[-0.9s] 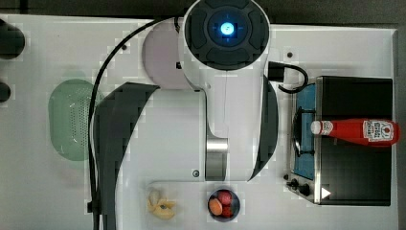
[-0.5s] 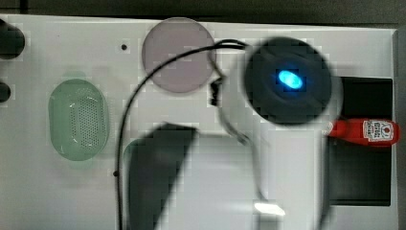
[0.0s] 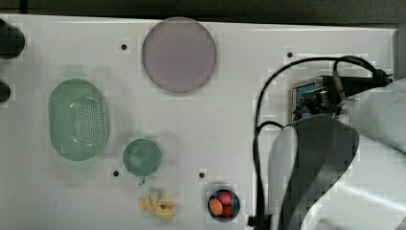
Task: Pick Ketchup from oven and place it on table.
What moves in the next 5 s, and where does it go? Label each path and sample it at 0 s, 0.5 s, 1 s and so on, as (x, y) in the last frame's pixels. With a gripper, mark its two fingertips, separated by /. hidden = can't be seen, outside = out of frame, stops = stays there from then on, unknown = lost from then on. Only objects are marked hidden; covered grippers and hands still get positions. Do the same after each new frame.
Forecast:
red ketchup bottle: hidden hidden (358, 132) (355, 131) (352, 131) (354, 109) (264, 93) hidden hidden (199, 128) hidden
gripper: (323, 154)/(308, 112) (346, 141)/(338, 103) (402, 156)/(404, 120) (379, 159)/(383, 127) (367, 147)/(370, 123) (387, 135)/(388, 109) (280, 76)/(268, 47) (241, 99)/(226, 76) (216, 126)/(203, 109) (228, 130)/(216, 114) (229, 127)/(212, 104)

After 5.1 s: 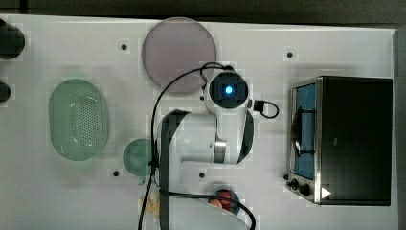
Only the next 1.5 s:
gripper: (230, 123)/(213, 100) (228, 107)/(207, 80) (254, 75)/(225, 31) (240, 86)/(212, 49)

